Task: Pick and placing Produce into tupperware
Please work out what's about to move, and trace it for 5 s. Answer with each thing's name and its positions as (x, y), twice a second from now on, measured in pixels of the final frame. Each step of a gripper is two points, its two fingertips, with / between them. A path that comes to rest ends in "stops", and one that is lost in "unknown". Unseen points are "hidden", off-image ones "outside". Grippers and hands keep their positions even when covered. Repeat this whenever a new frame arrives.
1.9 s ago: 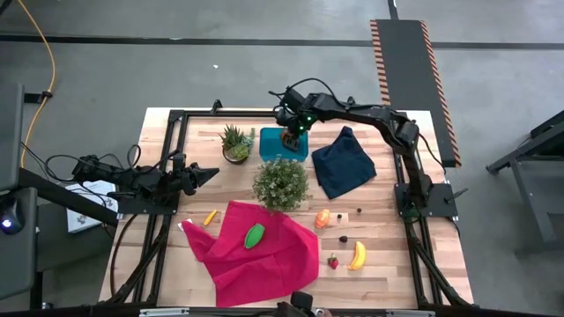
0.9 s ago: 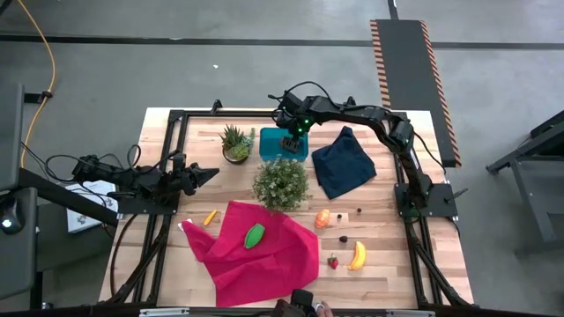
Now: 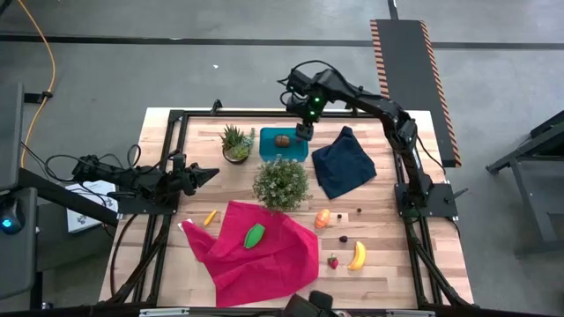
robot's left gripper: (219, 170)/(219, 170) (219, 171)/(219, 171) (219, 173)/(219, 173) (219, 173)/(219, 173) (220, 178)/(220, 178) (220, 181)/(220, 181) (220, 183)/(220, 183) (220, 186)/(220, 186) (220, 190)/(220, 190) stops
robot's right gripper: (301, 138)/(305, 129) (308, 143)/(311, 134) (331, 140)/(335, 132) (345, 158)/(350, 152) (338, 180)/(345, 177) (347, 207)/(356, 205) (363, 232)/(374, 232) (358, 247)/(369, 248) (356, 254)/(367, 254) (359, 249)/(373, 249) (356, 255)/(372, 255)

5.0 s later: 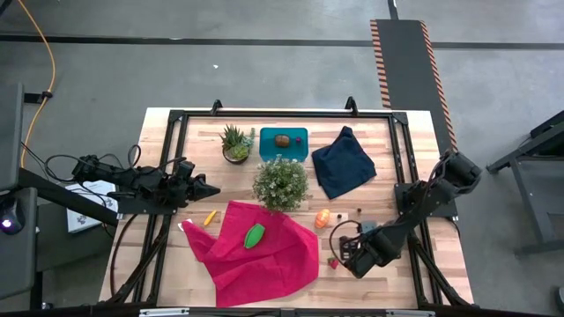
yellow banana: hidden hidden hidden hidden hidden hidden (346, 230) (341, 206) (334, 177) (327, 153) (316, 137)
robot's left gripper: (220, 191)/(220, 191) (220, 192)/(220, 192) (220, 192)/(220, 192) (220, 192)/(220, 192) (220, 192)/(220, 192) (220, 192)/(220, 192) (220, 192)/(220, 192) (220, 190)/(220, 190) (220, 183)/(220, 183) (220, 175)/(220, 175) (219, 170)/(219, 170)
robot's right gripper: (356, 255)/(372, 255) (351, 260)/(366, 260) (352, 260)/(364, 260) (353, 261)/(361, 261) (352, 262)/(361, 262) (352, 252)/(360, 251) (341, 232)/(349, 231) (334, 204)/(341, 202) (329, 178)/(335, 176) (323, 150)/(328, 147) (317, 126)/(320, 125)

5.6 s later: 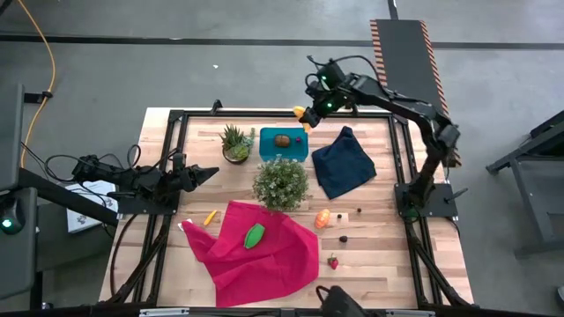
yellow banana: (303, 119) (297, 126) (291, 133) (286, 139) (286, 142) stops
robot's left gripper: (218, 168)/(218, 168) (218, 168)/(218, 168) (218, 168)/(218, 168) (218, 168)/(218, 168) (218, 168)/(218, 168) (219, 171)/(219, 171) (220, 175)/(220, 175) (220, 181)/(220, 181) (220, 187)/(220, 187) (216, 194)/(214, 196) (235, 211)/(234, 213)
robot's right gripper: (300, 121)/(303, 118) (293, 122)/(296, 117) (288, 136)/(291, 131) (287, 142)/(290, 137) (286, 143)/(290, 136) (285, 127)/(290, 120) (316, 124)/(322, 116) (338, 149)/(345, 143) (342, 173)/(351, 169) (344, 186)/(353, 181) (348, 184)/(356, 179)

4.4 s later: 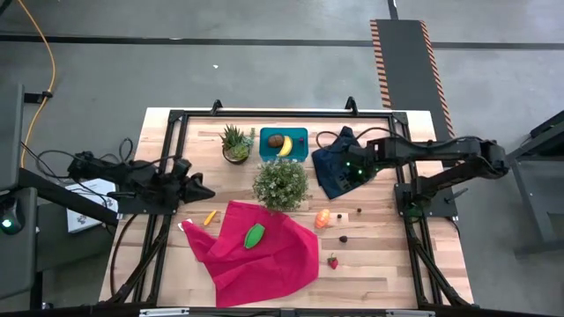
robot's left gripper: (215, 194)/(213, 195) (231, 208)/(231, 210) (241, 234)/(241, 237) (240, 231)/(241, 234) (251, 230)/(253, 233) (249, 222)/(259, 231) (250, 227)/(260, 237) (249, 229)/(263, 242) (250, 229)/(264, 242) (251, 228)/(264, 241) (248, 232)/(261, 246)
robot's right gripper: (343, 185)/(351, 180) (345, 185)/(354, 180) (358, 185)/(366, 177) (358, 184)/(365, 175) (357, 182)/(363, 173) (355, 181)/(360, 171) stops

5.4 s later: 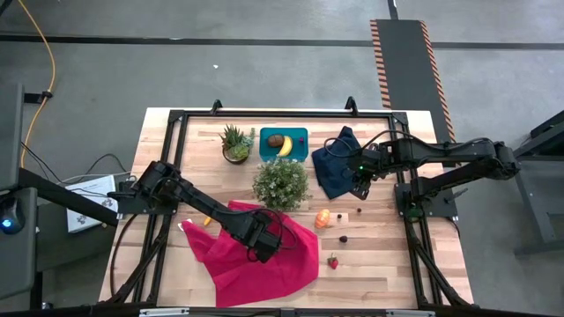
green toy vegetable: hidden hidden hidden hidden hidden (298, 239) (307, 229) (314, 213) (310, 197) (303, 181) (288, 160)
robot's left gripper: (249, 233)/(260, 244) (251, 233)/(259, 242) (253, 236)/(261, 244) (259, 239)/(267, 248) (275, 243)/(283, 252) (287, 242)/(294, 253) (303, 230)/(310, 241) (313, 207)/(320, 219) (307, 194)/(313, 207) (298, 180)/(304, 193) (281, 158)/(287, 170)

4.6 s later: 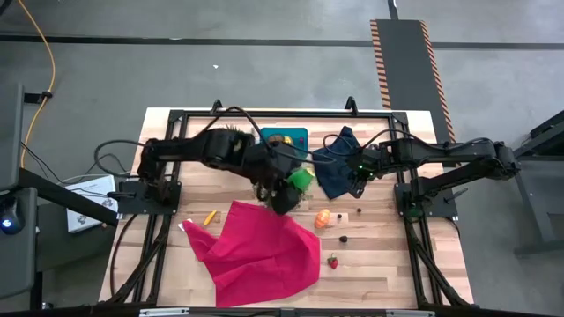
green toy vegetable: (300, 178) (285, 156) (274, 139) (267, 116) (261, 97) (259, 84) (270, 92) (279, 100) (284, 105) (287, 112) (285, 121)
robot's left gripper: (295, 176)/(301, 189) (278, 155)/(284, 167) (268, 136)/(274, 148) (260, 117)/(266, 127) (252, 97)/(259, 107) (250, 84)/(257, 92) (261, 95)/(267, 103) (271, 102)/(276, 110) (278, 106)/(284, 114) (280, 119)/(285, 127) (280, 131)/(284, 139)
robot's right gripper: (348, 180)/(354, 171) (347, 179)/(353, 171) (346, 178)/(352, 170) (345, 177)/(352, 169) (345, 175)/(352, 167) (344, 170)/(352, 163) (344, 168)/(352, 162) (344, 166)/(352, 160) stops

